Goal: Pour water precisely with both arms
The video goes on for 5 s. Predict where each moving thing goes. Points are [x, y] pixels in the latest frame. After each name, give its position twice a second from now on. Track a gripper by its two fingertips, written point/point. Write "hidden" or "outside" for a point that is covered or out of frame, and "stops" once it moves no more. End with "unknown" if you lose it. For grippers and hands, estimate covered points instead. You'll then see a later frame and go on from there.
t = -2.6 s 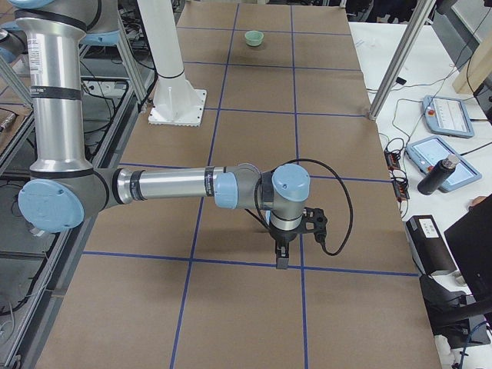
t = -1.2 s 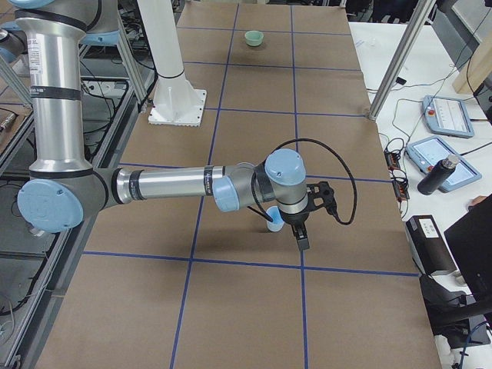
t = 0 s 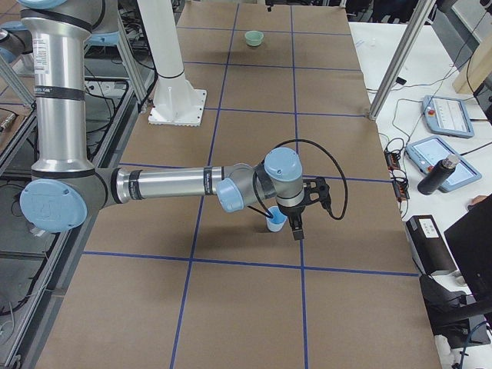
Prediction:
pale green bowl: [254, 38] [254, 38] [254, 38] [254, 38] [264, 42] [275, 46] [282, 63] [283, 79] [281, 92] [279, 106] [279, 107]
robot's left gripper: [270, 8]/[268, 13] [263, 21]/[262, 26] [258, 30]/[255, 36] [256, 35]/[254, 39] [257, 40]/[257, 40] [273, 44]/[273, 44] [284, 55]/[284, 55] [282, 89]/[282, 89] [280, 102]/[280, 102] [284, 94]/[284, 98] [290, 52]/[288, 60]

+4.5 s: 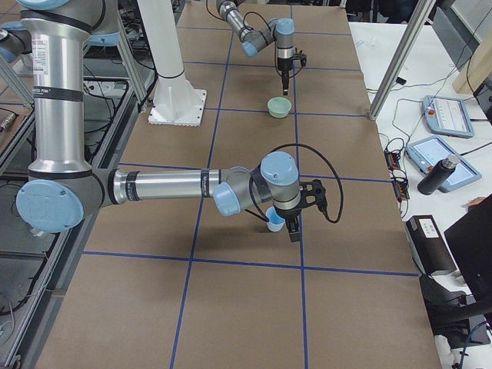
robot's left gripper: [284, 91]/[285, 96] [291, 50]/[288, 57] [297, 13]/[291, 20] outside/[285, 5] outside/[281, 4] stops
robot's right gripper: [290, 211]/[296, 236] [289, 202]/[294, 226] [280, 190]/[281, 213] [267, 189]/[264, 210] [271, 194]/[263, 214] [272, 199]/[261, 217] [270, 198]/[259, 214] [272, 203]/[261, 218] [275, 209]/[263, 224] [278, 213]/[266, 227] [284, 220]/[271, 234]

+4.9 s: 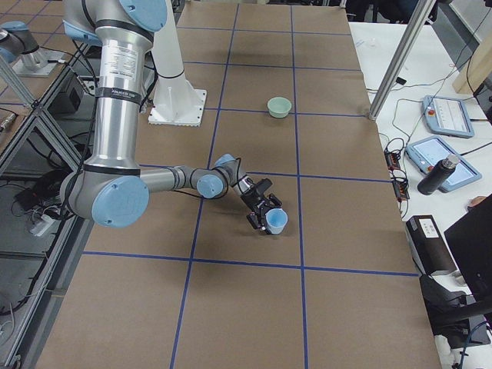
light blue cup: [276, 221] [283, 215] [291, 209] [294, 181] [295, 148] [290, 125] [279, 109] [273, 103] [269, 103] [266, 100] [263, 96]
robot's right gripper: [284, 219]/[271, 234] [288, 222]/[278, 233] [298, 214]/[289, 225] [308, 178]/[303, 190] [299, 145]/[304, 155] [285, 115]/[296, 121] [276, 101]/[288, 106] [270, 102]/[280, 108] [266, 103]/[277, 108] [263, 102]/[273, 107] [260, 97]/[270, 103]

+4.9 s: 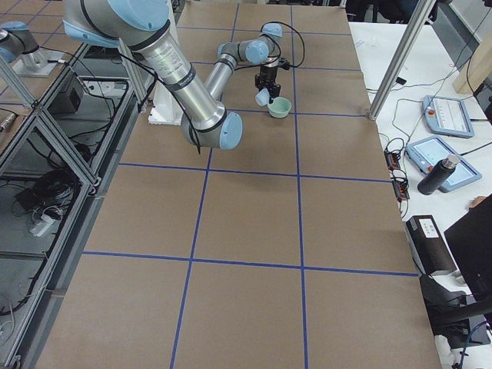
light blue cup: [263, 97] [264, 91] [266, 88] [269, 86] [272, 88] [276, 90] [280, 92] [290, 96] [299, 100] [300, 133] [295, 165]
robot's right gripper: [260, 98]/[270, 104] [262, 94]/[270, 100] [262, 90]/[271, 95] [264, 89]/[273, 94] [266, 88]/[275, 93] [272, 87]/[280, 92] [278, 93]/[286, 100] [283, 92]/[290, 102] [296, 97]/[300, 109] [305, 129]/[304, 141] [301, 173]/[298, 184]

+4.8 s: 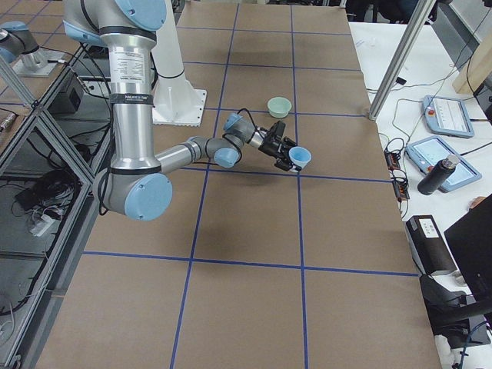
light blue cup: [298, 158] [289, 177] [281, 194] [281, 194] [281, 195] [281, 195] [280, 195] [280, 195] [280, 195] [280, 195] hidden
robot's right gripper: [304, 158]/[301, 170] [296, 188]/[292, 199] [288, 193]/[284, 204] [286, 191]/[281, 206] [290, 184]/[284, 200] [297, 179]/[291, 195] [307, 178]/[301, 193] [312, 183]/[311, 198] [309, 195]/[312, 212] [306, 203]/[315, 223] [289, 214]/[296, 237]

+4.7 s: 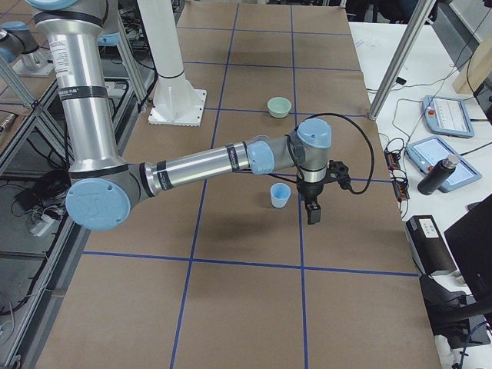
robot's left gripper: outside/[277, 6] outside/[277, 6] outside/[276, 6] [277, 1]/[275, 7] [278, 1]/[276, 7] outside/[288, 3] outside/[296, 2] [295, 23]/[294, 26] [290, 55]/[291, 59] [278, 79]/[280, 87] [269, 94]/[272, 102]
robot's right gripper: [304, 201]/[311, 223] [281, 224]/[287, 248] [268, 240]/[273, 265] [269, 245]/[273, 270] [269, 245]/[273, 271] [269, 245]/[273, 270] [269, 244]/[274, 270] [269, 242]/[274, 268] [268, 243]/[273, 269] stops

